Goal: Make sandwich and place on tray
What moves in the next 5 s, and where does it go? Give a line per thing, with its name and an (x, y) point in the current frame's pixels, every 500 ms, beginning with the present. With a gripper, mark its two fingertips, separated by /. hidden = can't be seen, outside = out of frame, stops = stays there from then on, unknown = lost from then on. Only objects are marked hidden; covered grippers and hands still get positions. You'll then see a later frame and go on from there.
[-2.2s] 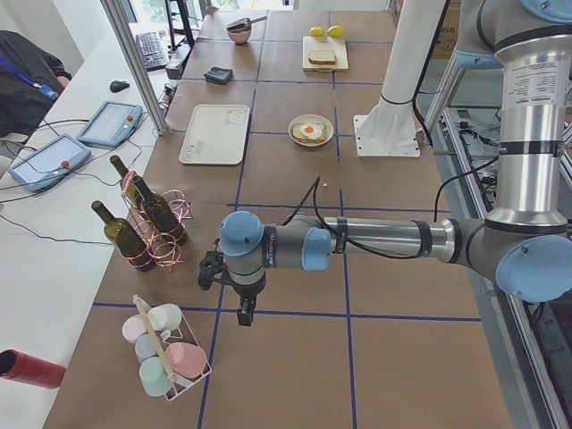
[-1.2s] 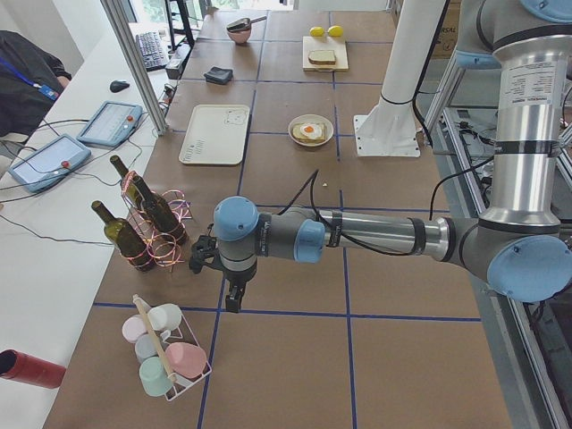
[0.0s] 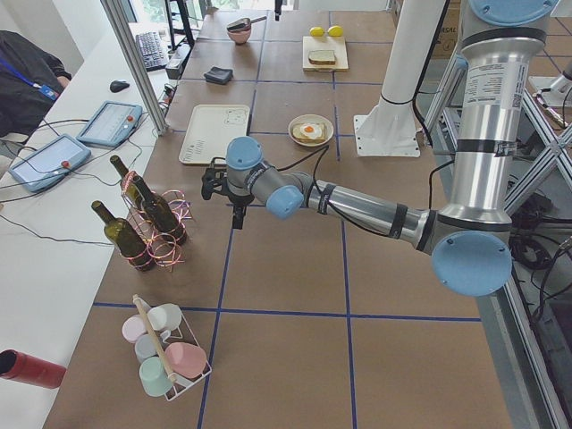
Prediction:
plain bread slice: (322, 57) (322, 57) (322, 57) (322, 57) (322, 57) (322, 57) (322, 57) (321, 57) (314, 59) (307, 60) (304, 76)
robot's left gripper: (239, 224)/(243, 199) (258, 194)/(259, 171) (268, 169)/(266, 147) (271, 159)/(269, 137) stops
robot's right gripper: (279, 22)/(280, 16) (292, 34)/(293, 28) (307, 41)/(307, 34) (317, 50)/(317, 43) (322, 53)/(321, 46) (323, 54)/(322, 49) (323, 54)/(323, 53) (323, 54)/(323, 53) (320, 50)/(319, 49) (310, 51)/(310, 51) (299, 61)/(299, 61)

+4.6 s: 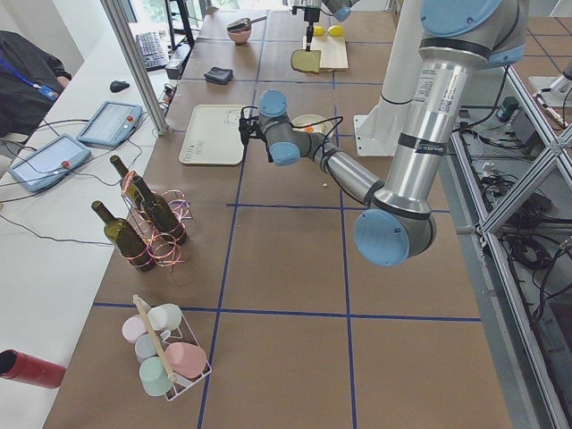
plain bread slice: (306, 61) (304, 79) (307, 99) (313, 118) (313, 123) stops
robot's left gripper: (271, 159)/(268, 137) (271, 160)/(268, 138) (271, 161)/(268, 139) (271, 162)/(268, 141) (270, 165)/(267, 143) (273, 164)/(270, 143) (293, 159)/(289, 139) (308, 154)/(304, 139) (316, 150)/(313, 139) (319, 151)/(317, 143) (319, 151)/(317, 145)
robot's right gripper: (307, 52)/(307, 52) (300, 66)/(300, 66) (312, 96)/(312, 96) (316, 111)/(316, 111) (314, 116)/(314, 116) (309, 110)/(309, 110) (296, 96)/(298, 92) (298, 87)/(298, 79) stops

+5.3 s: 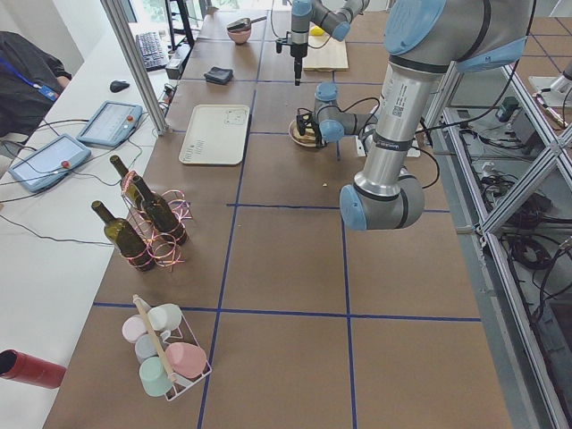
plain bread slice: (312, 124) (310, 118) (308, 112) (289, 111) (262, 112) (235, 113) (223, 117) (215, 123) stops
round cream plate: (311, 131) (309, 124) (308, 117) (288, 117) (261, 117) (235, 118) (223, 123) (214, 130) (210, 133) stops
bread slice with fried egg: (310, 131) (309, 125) (307, 118) (288, 118) (261, 119) (235, 120) (223, 125) (215, 130) (211, 133) stops
robot's left gripper: (319, 149)/(318, 146) (317, 140)/(317, 139) (317, 133)/(317, 132) (299, 133)/(299, 132) (270, 130)/(270, 129) (251, 129)/(250, 129) (233, 136)/(232, 135) (229, 138)/(228, 137) (235, 138)/(229, 132) (256, 139)/(246, 127) (259, 141)/(252, 123)
robot's right gripper: (297, 86)/(297, 77) (296, 83)/(296, 75) (295, 77)/(295, 69) (291, 65)/(291, 58) (287, 46)/(284, 37) (282, 31)/(278, 22) (281, 28)/(277, 19) (281, 28)/(277, 19) (281, 27)/(277, 19) (280, 25)/(276, 17) (280, 16)/(276, 9)

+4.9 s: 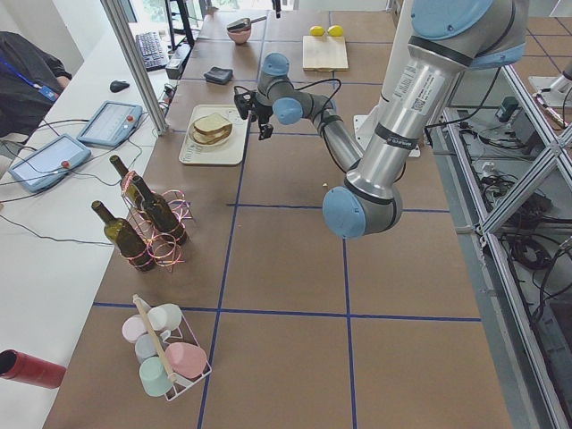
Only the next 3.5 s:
robot's left gripper: (260, 140)/(254, 124) (243, 158)/(242, 139) (227, 214)/(237, 193) (224, 297)/(237, 268) (238, 317)/(249, 285) (243, 307)/(253, 275) stops
robot's right gripper: (280, 19)/(276, 11) (280, 12)/(277, 6) (279, 12)/(278, 5) (279, 10)/(279, 3) (279, 8)/(279, 2) (279, 7)/(280, 1) (281, 4)/outside (285, 5)/outside

